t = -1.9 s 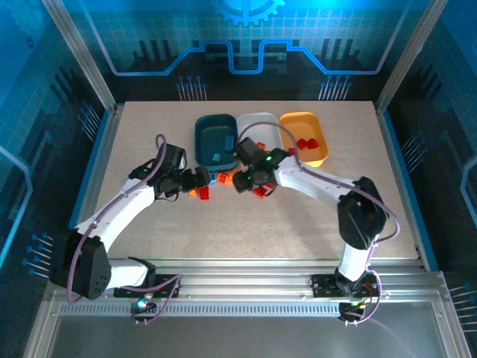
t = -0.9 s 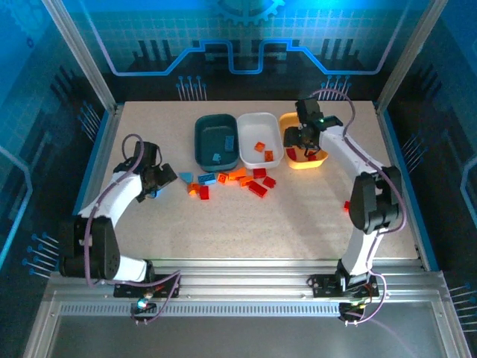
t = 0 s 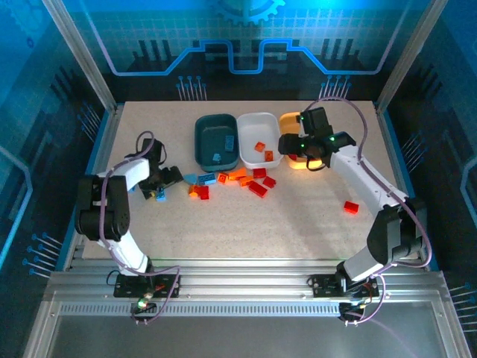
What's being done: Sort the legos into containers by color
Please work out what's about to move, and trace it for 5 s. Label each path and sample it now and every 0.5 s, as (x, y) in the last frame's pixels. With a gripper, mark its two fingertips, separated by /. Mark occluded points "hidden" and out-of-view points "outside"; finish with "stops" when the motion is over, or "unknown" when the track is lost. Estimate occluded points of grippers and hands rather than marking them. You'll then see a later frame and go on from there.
blue rectangular brick: (160, 193) (164, 195) (177, 176) (213, 152) (221, 149) stops
blue rectangular brick: (131, 183) hidden hidden hidden hidden (131, 183) (147, 172) (174, 155) (200, 138) (224, 145) (224, 147)
robot's left gripper: (155, 193)/(177, 182) (159, 198)/(172, 192) (176, 175)/(181, 173) (217, 144)/(222, 142) (167, 137)/(188, 123) (117, 185)/(132, 165) (128, 183)/(147, 170) (143, 181)/(147, 179) (197, 136)/(202, 135) (217, 141)/(227, 138) (216, 138)/(236, 131)
robot's right gripper: (283, 146)/(302, 147) (282, 150)/(301, 151) (284, 156)/(302, 157) (282, 163)/(300, 164) (276, 166)/(293, 166) (271, 168)/(288, 168) (270, 168)/(287, 168) (270, 168)/(286, 168) (279, 167)/(296, 169) (334, 183)/(350, 196) (348, 201)/(363, 220)

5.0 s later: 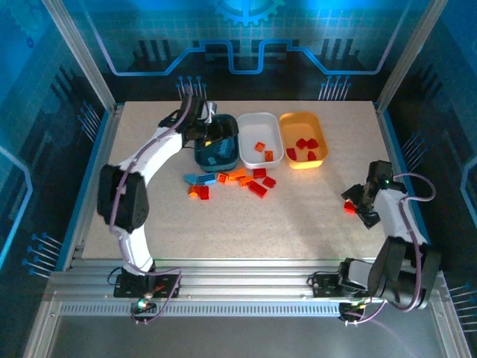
red rectangular brick: (351, 207) (350, 201) (346, 199) (336, 189) (321, 174) (306, 151) (301, 149) hidden hidden hidden hidden
red sloped brick: (204, 192) (204, 192) (204, 192) (204, 192) (204, 192) (204, 192) (204, 192) (204, 192) (210, 193) (236, 184) (273, 168)
robot's left gripper: (216, 139)/(236, 131) (210, 154)/(229, 146) (205, 157)/(225, 150) (204, 163)/(223, 156) (201, 166)/(220, 159) (182, 189)/(202, 177) (183, 202)/(202, 189) (197, 198)/(212, 194) (206, 193)/(213, 191) (229, 194)/(236, 194) (287, 159)/(293, 158)
robot's right gripper: (348, 200)/(363, 220) (343, 186)/(355, 203) (339, 184)/(353, 198) (333, 192)/(347, 202) (330, 193)/(336, 197) (304, 135)/(311, 137) (298, 138)/(314, 140) (294, 152)/(311, 154) (297, 162)/(314, 165) (304, 158)/(321, 162) (323, 168)/(338, 177)

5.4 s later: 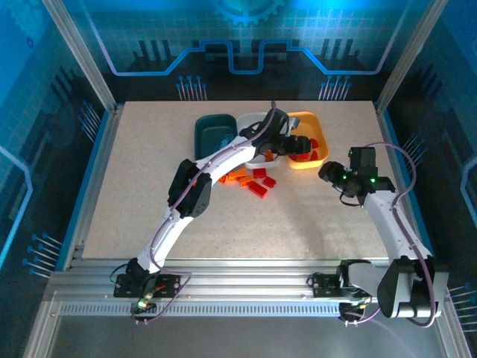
long red brick: (257, 189) (257, 189) (257, 189) hidden hidden hidden (306, 150) hidden hidden hidden hidden
rounded orange brick: hidden hidden (196, 187) (196, 187) (196, 187) hidden hidden hidden (196, 189) (207, 183) (225, 172)
robot's left gripper: (295, 150)/(309, 149) (268, 149)/(287, 147) (191, 190)/(212, 184) (180, 184)/(201, 175) (177, 187)/(198, 178) (180, 194)/(200, 185) (185, 193)/(205, 187) (189, 187)/(204, 183) (190, 187)/(201, 184) (194, 189)/(203, 187) (247, 155)/(255, 154)
robot's right gripper: (324, 172)/(338, 182) (310, 174)/(324, 181) (264, 180)/(280, 179) (251, 189)/(265, 182) (256, 196)/(262, 193) (287, 145)/(294, 145) (298, 139)/(312, 140) (293, 156)/(308, 158) (292, 155)/(308, 157) stops

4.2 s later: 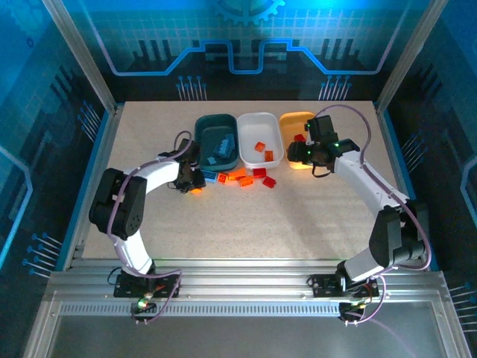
blue sloped brick: hidden hidden hidden (190, 179) (191, 180) (191, 182) (192, 183) (190, 186) (189, 188) (187, 190) (196, 168)
rounded orange brick: (196, 189) (214, 179) (233, 168) (251, 158) stops
robot's left gripper: (191, 188)/(200, 185) (210, 179)/(219, 178) (254, 152)/(262, 151) (232, 143)/(256, 141) (166, 181)/(188, 169) (172, 187)/(193, 175) (171, 199)/(190, 188) (171, 197)/(192, 185) (178, 188)/(195, 181) (179, 189)/(191, 185) (183, 174)/(195, 170)
robot's right gripper: (293, 154)/(308, 156) (293, 153)/(308, 156) (294, 157)/(309, 160) (291, 163)/(306, 166) (287, 166)/(302, 168) stops

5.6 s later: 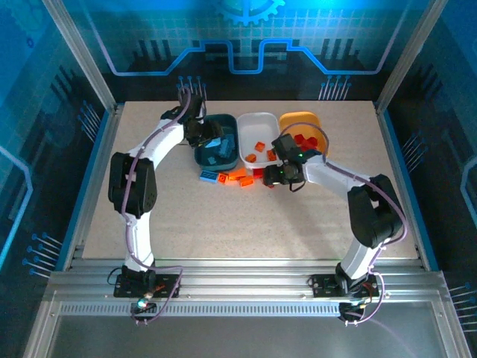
small red brick: (269, 182) hidden hidden hidden hidden (303, 149) hidden (304, 150) stops
robot's left gripper: (203, 141)/(218, 135) (199, 132)/(221, 122) (193, 139)/(215, 129) (192, 145)/(213, 135) (204, 149)/(223, 138) (225, 158)/(244, 150) (211, 153)/(231, 144) (207, 152)/(227, 142) stops
robot's right gripper: (269, 179)/(287, 177) (266, 187)/(283, 182) (268, 185)/(277, 181) (269, 186)/(276, 184) (282, 160)/(289, 159) (295, 140)/(310, 140) (241, 181)/(260, 177) (238, 183)/(253, 179) stops

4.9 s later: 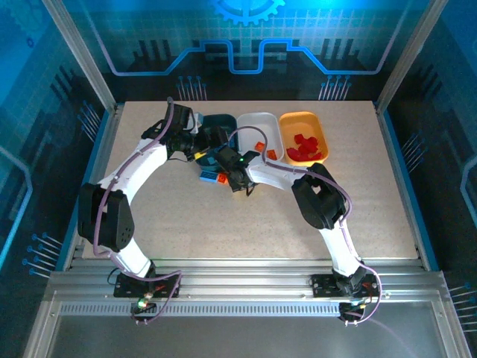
red rectangular brick: hidden hidden hidden (259, 173) hidden hidden hidden hidden hidden hidden (307, 151)
robot's left gripper: (205, 152)/(225, 141) (202, 150)/(221, 139) (194, 149)/(213, 136) (195, 148)/(214, 135) (197, 149)/(215, 135) (198, 149)/(215, 135) (198, 149)/(215, 135) (203, 150)/(220, 136) (237, 175)/(256, 167) (230, 170)/(249, 162) (203, 155)/(221, 142)
robot's right gripper: (239, 184)/(250, 180) (245, 185)/(255, 182) (255, 154)/(266, 151) (252, 144)/(270, 140) (251, 180)/(271, 178) (253, 178)/(270, 177) (256, 176)/(267, 175) (260, 174)/(270, 173) (303, 149)/(315, 151) (283, 152)/(303, 154) (236, 175)/(257, 175)

